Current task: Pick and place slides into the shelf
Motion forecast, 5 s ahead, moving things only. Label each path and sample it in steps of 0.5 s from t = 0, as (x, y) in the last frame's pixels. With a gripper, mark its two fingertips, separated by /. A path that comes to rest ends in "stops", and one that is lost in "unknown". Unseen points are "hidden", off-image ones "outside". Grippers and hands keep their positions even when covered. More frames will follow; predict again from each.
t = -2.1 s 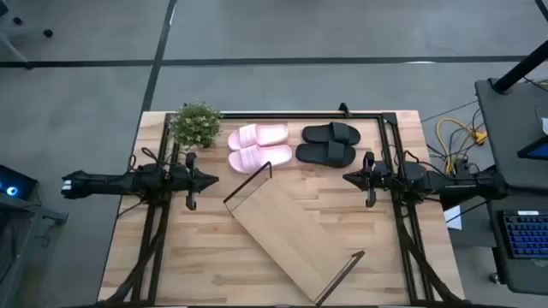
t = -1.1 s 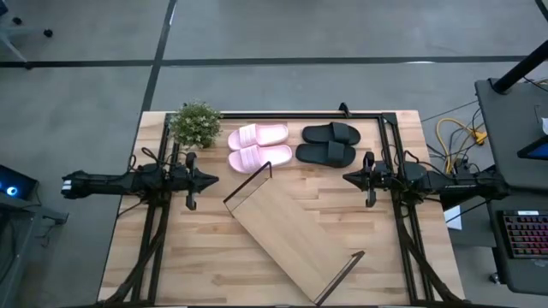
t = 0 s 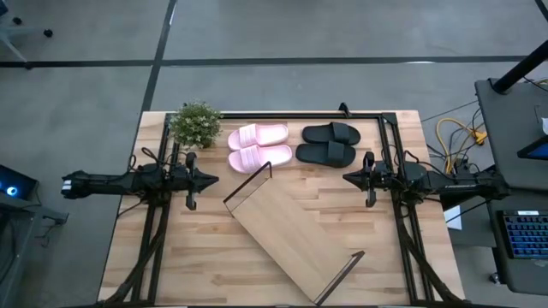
robot's left gripper: (219, 181)/(219, 181) (219, 181)/(219, 181) (219, 181)/(219, 181) (219, 180)/(219, 180) (215, 172)/(215, 172) stops
robot's right gripper: (343, 177)/(343, 177) (343, 177)/(343, 177) (343, 177)/(343, 177) (343, 175)/(343, 175) (344, 171)/(344, 171) (349, 164)/(349, 164) (354, 154)/(354, 154) (361, 147)/(361, 147) (354, 153)/(354, 153) (349, 152)/(349, 152) (351, 146)/(352, 146)

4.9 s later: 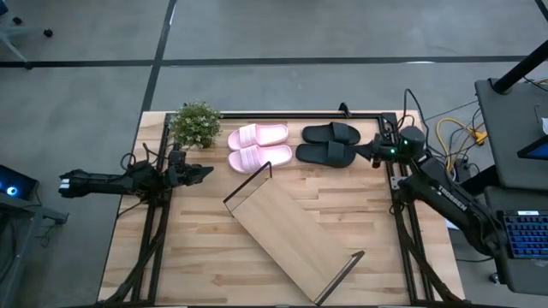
robot's right gripper: (351, 148)/(351, 148) (348, 142)/(349, 144) (346, 147)/(348, 149) (346, 151)/(348, 153) (346, 156)/(348, 158) (345, 155)/(347, 157) (341, 156)/(343, 159) (338, 155)/(340, 158) (338, 156)/(340, 158) (336, 154)/(339, 156) (334, 157)/(337, 159)

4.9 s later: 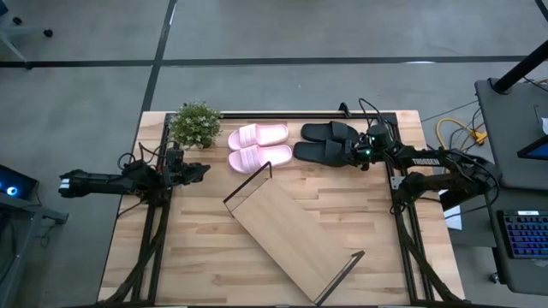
black slide sandal: (324, 152) (323, 152) (321, 151) (321, 148) (327, 138) (332, 132) (333, 132) (332, 152) (331, 171) (332, 187) (327, 203)
robot's left gripper: (213, 169)/(213, 169) (212, 169)/(212, 169) (212, 169)/(212, 169) (212, 170)/(212, 170) (215, 170)/(215, 170) (220, 155)/(220, 155) (238, 148)/(238, 148) (234, 132)/(234, 132) stops
robot's right gripper: (334, 157)/(337, 159) (335, 158)/(336, 158) (333, 154)/(333, 154) (333, 150)/(333, 150) (338, 138)/(338, 138) (348, 132)/(348, 132) (350, 132)/(350, 132) (350, 156)/(350, 156) (350, 173)/(350, 173) (349, 188)/(349, 188) (344, 201)/(344, 201)

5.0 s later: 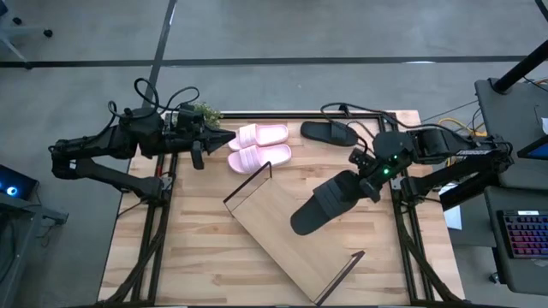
black slide sandal: (327, 203) (320, 223) (317, 235) (323, 238) (323, 245) (326, 252) (326, 253) (325, 257) (321, 263) stops
robot's right gripper: (344, 201)/(344, 201) (337, 221)/(337, 221) (333, 229)/(333, 229) (339, 234)/(339, 234) (338, 238)/(338, 238) (339, 244)/(339, 244) (340, 245)/(340, 245) (340, 249)/(340, 249) (335, 256)/(335, 256) stops

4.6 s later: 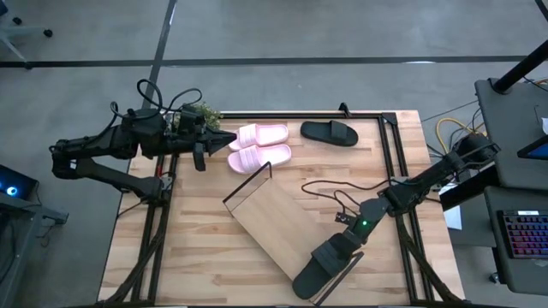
robot's right gripper: (339, 259)/(339, 259) (338, 258)/(338, 258) (339, 257)/(339, 257) (340, 256)/(341, 256) (340, 252)/(341, 251) (341, 246)/(343, 244) (331, 232)/(332, 231) (327, 225)/(327, 225) (326, 228)/(326, 228) (328, 229)/(328, 229) (330, 232)/(330, 232)

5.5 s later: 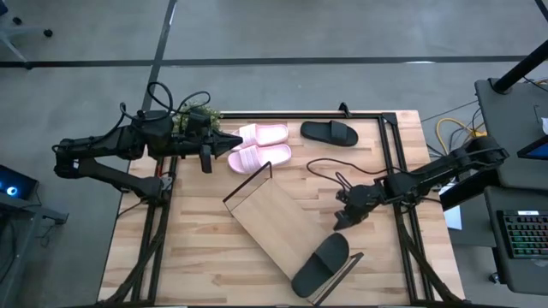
robot's left gripper: (242, 139)/(242, 139) (242, 139)/(242, 139) (241, 146)/(241, 146) (243, 154)/(243, 154) stops
robot's right gripper: (334, 230)/(334, 230) (322, 215)/(322, 215) (315, 192)/(315, 192) (322, 158)/(322, 158) (334, 134)/(334, 134) (336, 131)/(336, 131) (338, 129)/(338, 129) (347, 127)/(347, 127) (350, 134)/(350, 134) stops

